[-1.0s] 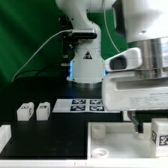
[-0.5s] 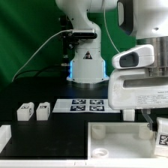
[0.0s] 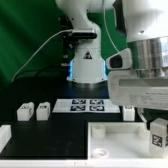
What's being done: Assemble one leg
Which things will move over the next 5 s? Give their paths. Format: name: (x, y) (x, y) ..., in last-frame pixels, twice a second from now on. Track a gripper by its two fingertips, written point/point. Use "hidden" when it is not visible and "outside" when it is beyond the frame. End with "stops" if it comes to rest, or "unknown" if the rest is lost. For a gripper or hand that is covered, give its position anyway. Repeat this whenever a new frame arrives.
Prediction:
white table leg with tags: (160, 138) (163, 138) (162, 139) (162, 139) (165, 138) (159, 138) (162, 139) (161, 139) (161, 139) (162, 139) (158, 139)
gripper: (155, 130)/outside (164, 128)/(166, 133) (155, 127)/outside (149, 131)/outside (157, 136)/outside (152, 136)/(166, 139) (159, 133)/(160, 139) (159, 131)/(162, 143) (151, 134)/outside (147, 135)/outside (152, 135)/outside

